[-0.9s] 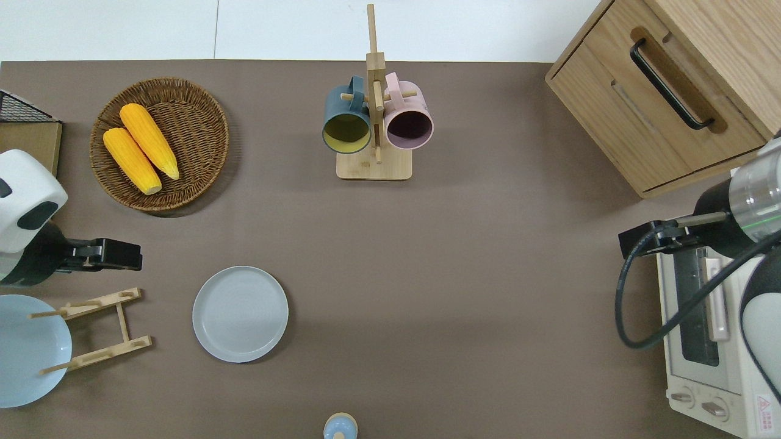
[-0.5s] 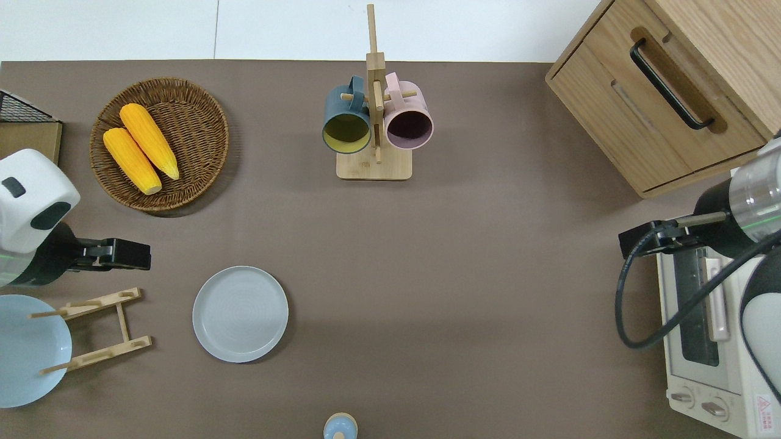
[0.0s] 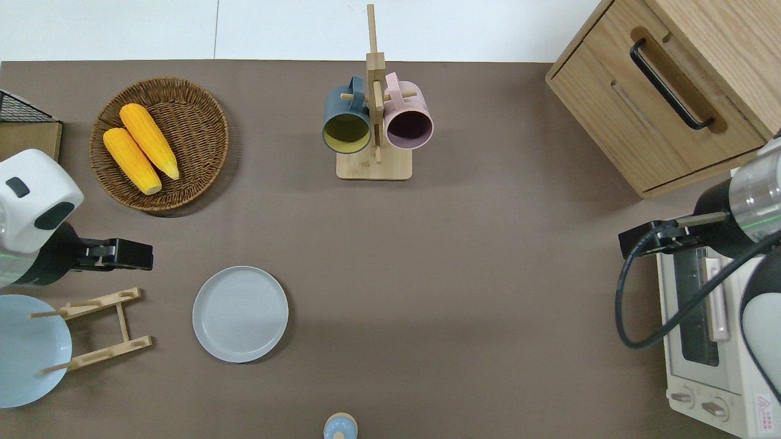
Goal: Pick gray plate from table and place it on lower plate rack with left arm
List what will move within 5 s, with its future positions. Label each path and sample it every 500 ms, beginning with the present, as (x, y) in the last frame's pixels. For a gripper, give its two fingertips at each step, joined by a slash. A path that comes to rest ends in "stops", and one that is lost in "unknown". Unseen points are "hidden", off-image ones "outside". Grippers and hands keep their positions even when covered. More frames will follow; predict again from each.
gray plate: (240, 313) (240, 313) (240, 313) (240, 313) (240, 313) (240, 313) (240, 313) (240, 313) (239, 312) (238, 311) (232, 299)
left gripper: (151, 254)/(153, 261) (154, 259)/(154, 268) (167, 288)/(167, 294) (178, 309)/(178, 312) (185, 310)/(185, 313) (203, 315)/(203, 318) (218, 319)/(218, 322) (221, 318)/(221, 320) (215, 316)/(215, 318) (210, 315)/(210, 316) (196, 299)/(196, 302)

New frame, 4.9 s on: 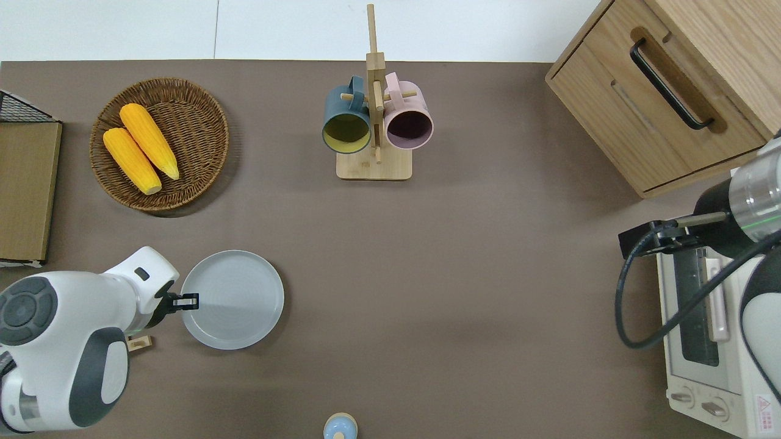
gray plate: (233, 300) (223, 296) (193, 302) hidden hidden hidden hidden (94, 340) stops
left gripper: (198, 300)/(198, 302) (183, 294)/(183, 296) (142, 295)/(142, 298) (127, 299)/(127, 302) (112, 302)/(112, 306) (106, 304)/(106, 308) (114, 304)/(114, 307) (119, 304)/(119, 307) (120, 304)/(123, 306) (121, 307)/(131, 304) (122, 309)/(139, 301)

